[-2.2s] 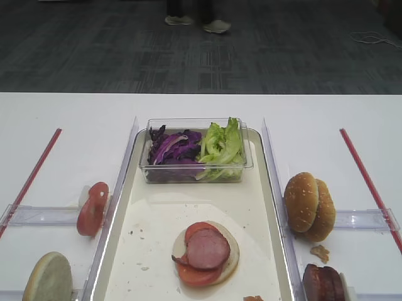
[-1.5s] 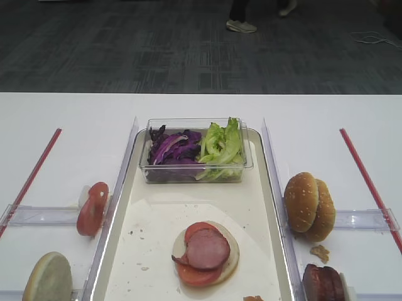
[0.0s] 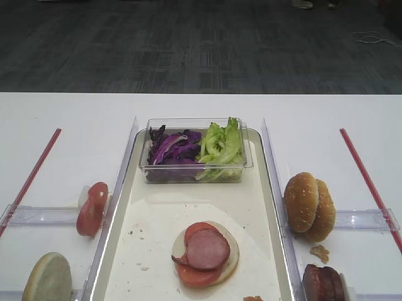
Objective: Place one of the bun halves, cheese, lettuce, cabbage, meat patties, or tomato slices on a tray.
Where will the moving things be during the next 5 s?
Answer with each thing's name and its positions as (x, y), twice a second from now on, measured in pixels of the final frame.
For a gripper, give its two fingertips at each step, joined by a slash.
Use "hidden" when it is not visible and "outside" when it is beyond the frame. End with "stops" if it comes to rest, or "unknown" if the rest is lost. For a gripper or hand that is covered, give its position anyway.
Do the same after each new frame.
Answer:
black robot gripper: outside (0, 100)/(14, 99) (7, 77)/(54, 76) (24, 88)/(69, 88) (73, 89)/(114, 93) (135, 110)/(174, 117) (151, 123)/(187, 131) (154, 141)/(188, 148) (158, 157)/(187, 163) (162, 158)/(179, 161) (167, 154)/(174, 155)

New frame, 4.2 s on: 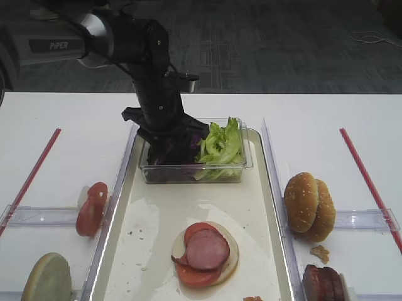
purple cabbage strip: (166, 149) (166, 148) (167, 138) (169, 125) (171, 112) (172, 106) (168, 130) (165, 154) (172, 183) (185, 214) (196, 237)
black robot gripper: (160, 158)/(182, 162) (165, 157)/(176, 159) (168, 146)/(176, 147) (171, 131)/(178, 133) (173, 117)/(180, 118) (175, 110)/(182, 112) (172, 135)/(180, 137) (169, 160)/(178, 162) (177, 188)/(187, 190) (192, 219)/(201, 221) (202, 241)/(211, 243)

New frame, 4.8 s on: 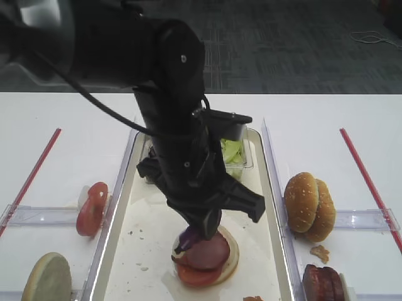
purple cabbage strip: (193, 233) (199, 243) (203, 249) (202, 250) (202, 250) (202, 256) (204, 256) (206, 256) (207, 254) stops
black robot gripper: (200, 238)/(209, 240) (205, 246)/(214, 248) (208, 251)/(217, 254) (207, 252)/(217, 255) (207, 253)/(216, 255) (203, 253)/(216, 257) (190, 248)/(215, 261) (179, 245)/(216, 265) (180, 235)/(222, 258) (191, 209)/(234, 230) (195, 190)/(239, 209)

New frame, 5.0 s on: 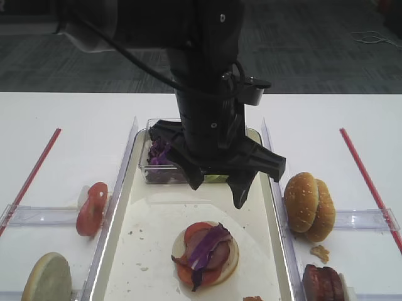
black robot gripper: (195, 190)/(239, 209) (159, 156)/(197, 161) (89, 117)/(130, 119) (57, 116)/(92, 117) (25, 114)/(55, 115) (0, 119)/(14, 119) outside outside outside outside outside

